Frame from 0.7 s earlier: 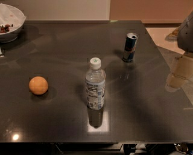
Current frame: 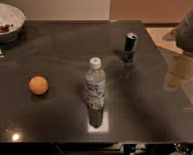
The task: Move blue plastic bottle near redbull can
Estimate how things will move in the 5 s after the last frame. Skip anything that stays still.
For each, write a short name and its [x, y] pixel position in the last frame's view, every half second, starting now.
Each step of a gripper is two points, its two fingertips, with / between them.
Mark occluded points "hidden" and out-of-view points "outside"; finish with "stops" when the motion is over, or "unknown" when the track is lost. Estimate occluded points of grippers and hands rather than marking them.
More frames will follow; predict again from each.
clear plastic water bottle: [95, 85] [95, 85] [95, 85] [95, 85] [95, 85] [95, 85] [96, 84] [97, 81] [106, 73] [120, 62] [131, 56]
robot gripper: [167, 89]/[164, 38] [152, 94]/[147, 44] [137, 99]/[131, 48] [122, 104]/[115, 53] [112, 108]/[105, 57] [104, 104]/[100, 62] [101, 98]/[99, 65] [100, 90]/[101, 66] [107, 79]/[110, 60] [120, 67]/[123, 50] [130, 61]/[133, 45]

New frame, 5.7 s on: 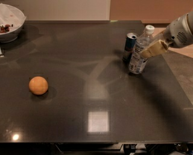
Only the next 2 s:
clear plastic water bottle: [141, 51] [143, 49] [143, 49] [144, 49] [145, 51]
robot gripper: [141, 54]/[143, 41] [142, 52]/[144, 40] [143, 51]/[144, 39] [143, 53]/[144, 39] [142, 58]/[145, 36]

